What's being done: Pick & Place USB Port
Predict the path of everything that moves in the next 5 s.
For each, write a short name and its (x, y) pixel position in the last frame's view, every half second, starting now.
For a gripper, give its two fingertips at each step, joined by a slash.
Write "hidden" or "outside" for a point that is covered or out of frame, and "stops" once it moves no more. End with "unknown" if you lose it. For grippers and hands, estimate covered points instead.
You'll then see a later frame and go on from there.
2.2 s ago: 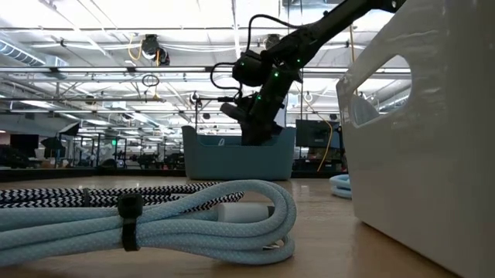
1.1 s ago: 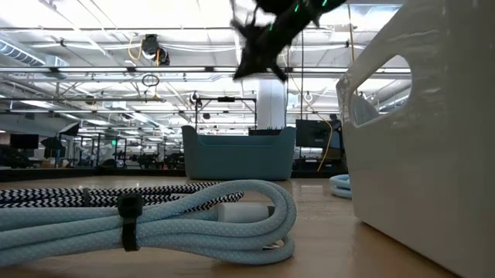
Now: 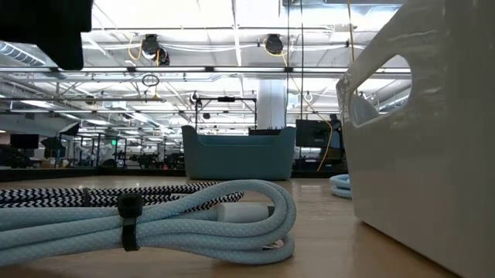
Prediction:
black-and-white braided cable: (108, 198) (108, 198) (106, 196) (143, 146) (229, 39) (271, 11) hidden (375, 11) hidden hidden hidden
robot's left gripper: (90, 57)/(99, 19) (62, 144)/(33, 137) (16, 221)/outside (113, 156)/(114, 156) (229, 55)/(230, 54) (245, 20)/(245, 17) outside outside outside outside outside

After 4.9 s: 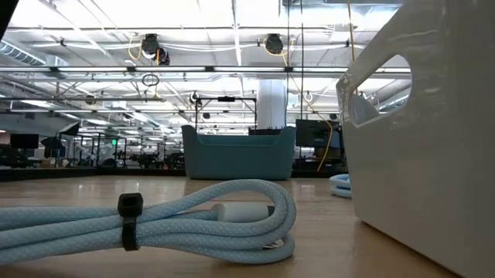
robot's left gripper: outside outside outside outside outside outside outside outside outside outside (145, 51)/(158, 16)

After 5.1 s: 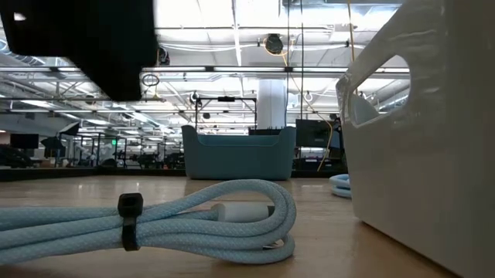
light blue braided cable: (143, 224) (132, 231) (192, 95) hidden hidden hidden hidden hidden hidden hidden hidden
robot's left gripper: (148, 65)/(162, 30) (86, 227)/(85, 221) (115, 158)/(116, 157) outside outside outside outside outside outside outside outside

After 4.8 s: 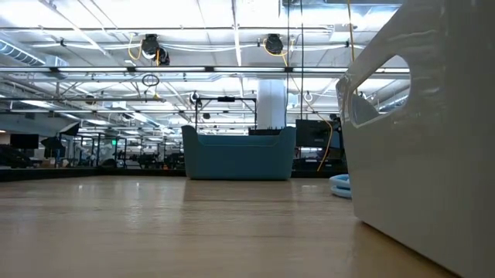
light blue braided cable: (379, 187) (379, 187) (379, 187) (379, 187) (378, 187) (377, 189) (375, 190) (372, 190) (365, 190) (365, 188) (342, 83)
robot's left gripper: outside outside outside outside outside outside outside outside outside outside (188, 15)/(194, 11)
robot's right gripper: outside outside outside (396, 29)/(388, 42) (376, 142)/(376, 145) (397, 185)/(399, 187) (392, 145)/(397, 155) (405, 162)/(408, 172) (424, 212)/(427, 213) (400, 194)/(401, 195) (350, 95)/(350, 96)

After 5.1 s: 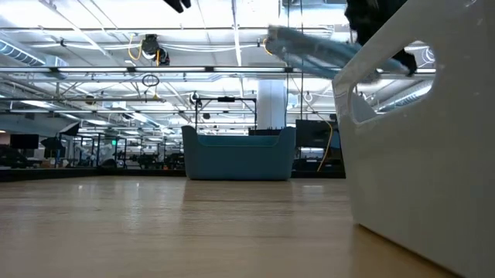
light blue braided cable: (334, 57) (325, 12) (304, 11) (308, 2) (294, 3) (281, 4) (275, 14) (259, 69) (261, 122) (244, 137) (240, 147)
robot's left gripper: (187, 15)/(193, 11) (215, 48)/(216, 46) outside (255, 35)/(263, 19) outside (258, 9)/outside (256, 7)/(258, 0) (256, 63)/(257, 58) (258, 111)/(260, 107) (245, 139)/(250, 132) (234, 113)/(244, 95)
robot's right gripper: (344, 79)/(345, 80) (334, 31)/(335, 31) (328, 30)/(328, 31) (315, 7)/(316, 7) (310, 8)/(311, 9) (292, 10)/(292, 10) outside outside outside stops

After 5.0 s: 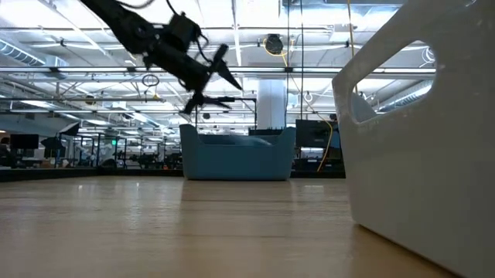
robot's left gripper: (234, 113)/(244, 95) (184, 96)/(188, 93) (205, 163)/(205, 163) (210, 169)/(210, 169) (241, 114)/(241, 114) (194, 8)/(194, 8) (154, 41)/(154, 41) (137, 80)/(137, 80) (127, 110)/(127, 110) stops
robot's right gripper: outside outside outside outside outside outside (401, 0)/(401, 0) (411, 67)/(411, 67) (413, 96)/(413, 96) stops

